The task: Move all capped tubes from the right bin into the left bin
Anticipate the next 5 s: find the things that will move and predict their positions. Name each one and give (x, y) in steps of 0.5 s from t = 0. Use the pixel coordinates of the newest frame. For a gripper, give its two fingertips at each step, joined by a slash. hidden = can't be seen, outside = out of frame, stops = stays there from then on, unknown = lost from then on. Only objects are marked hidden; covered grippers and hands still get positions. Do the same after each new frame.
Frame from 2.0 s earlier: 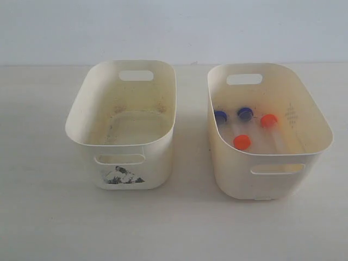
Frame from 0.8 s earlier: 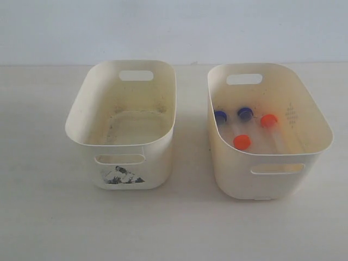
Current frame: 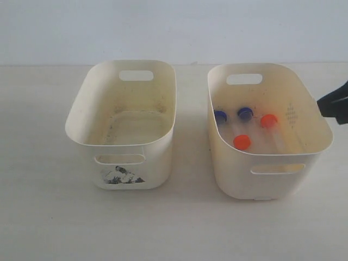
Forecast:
robot's right gripper: (324, 104)/(326, 103) (274, 33)/(275, 33) (265, 102)/(265, 102) (263, 115)/(264, 115) (252, 118)/(252, 118) (248, 117)/(248, 117) (247, 117)/(247, 117) (241, 120)/(252, 119) (233, 122)/(252, 119) (235, 132)/(253, 129) (241, 133)/(245, 133)

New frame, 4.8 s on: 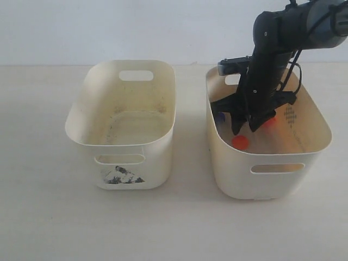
clear tube with orange cap: (239, 133) (243, 133) (247, 135) (239, 37) (143, 79) (125, 151) hidden hidden hidden hidden hidden
robot's right gripper: (234, 133)/(252, 130) (237, 134)/(248, 132) (237, 143)/(252, 141) (217, 44)/(235, 44) (112, 72)/(131, 66) (169, 39)/(169, 39) (249, 56)/(249, 56) (237, 105)/(237, 105) (252, 123)/(252, 123) (247, 125)/(247, 125) (231, 130)/(261, 127)

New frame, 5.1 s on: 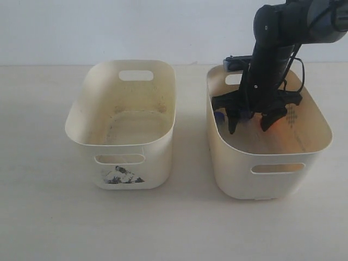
clear tube with blue cap: (252, 131) (256, 131) (257, 131) (258, 131) (262, 132) (263, 132) (259, 114) (230, 75) (139, 97) (111, 131) (110, 129)
clear tube with blue cap: (224, 133) (224, 133) (224, 133) (225, 132) (229, 131) stops
clear tube with orange cap: (274, 136) (274, 136) (274, 136) (276, 136) (283, 138) stops
plain cream plastic bin: (266, 131) (268, 131) (268, 131) (269, 131) (274, 130) stops
robot's right gripper: (232, 129)/(263, 127) (236, 128)/(260, 126) (238, 128)/(261, 126) (239, 127)/(263, 125) (251, 122)/(275, 118) (252, 140)/(275, 136) (256, 141)/(271, 138) (227, 81)/(244, 81) (110, 73)/(128, 70) (128, 72)/(128, 72) (239, 62)/(240, 62)

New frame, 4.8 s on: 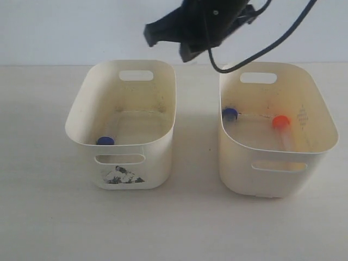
clear tube with blue cap: (231, 130) (231, 130) (231, 130) (231, 130) (231, 130) (231, 130) (229, 129) (226, 129) (228, 121) (233, 104) (207, 106)
clear tube with orange cap: (285, 138) (285, 138) (285, 138) (285, 138) (285, 138) (285, 138) (284, 134) (283, 131) (282, 131) (279, 135) (278, 136)
plain cream plastic bin: (275, 130) (275, 130) (275, 130) (275, 130) (275, 130) (275, 130) (269, 128) (263, 125) (263, 126) (267, 129) (269, 130)
robot's right gripper: (186, 56)/(186, 56) (260, 92)/(260, 92) (248, 114)/(248, 114) (241, 130)/(241, 131) (243, 127)/(243, 127) (239, 126)/(248, 127) (226, 126)/(258, 133) (223, 137)/(246, 143) (221, 137)/(234, 142) (227, 119)/(241, 123) (220, 67)/(234, 72)

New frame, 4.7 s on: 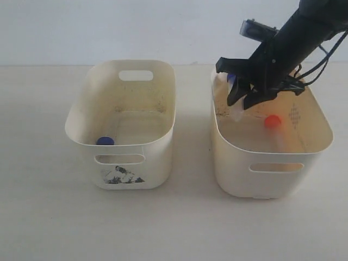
clear tube with blue cap: (235, 97) (189, 112) (142, 128) (126, 135) (124, 135) stops
robot's right gripper: (229, 100)/(243, 103) (181, 39)/(195, 46) (122, 68)/(138, 69) (141, 79)/(141, 79) (266, 18)/(267, 17) (261, 81)/(261, 81) (291, 108)/(291, 108) (273, 122)/(274, 122) (268, 136)/(268, 135) (254, 142)/(288, 126) (262, 140)/(292, 129)

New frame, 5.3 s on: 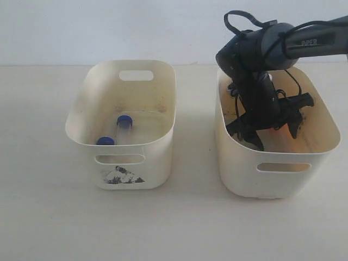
clear tube with blue cap: (123, 135) (123, 135) (123, 135) (123, 135) (124, 134) (132, 129) (124, 129) stops
clear tube with orange cap: (279, 136) (283, 138) (262, 95) (220, 69) (121, 110) (122, 159) stops
plain cream plastic bin: (274, 130) (277, 132) (261, 129) (247, 127) stops
robot's right gripper: (264, 147)/(295, 136) (277, 150)/(292, 143) (249, 135)/(264, 131) (211, 44)/(229, 43) (124, 64)/(125, 64) (139, 25)/(140, 25) (137, 22)/(138, 22) outside outside outside outside

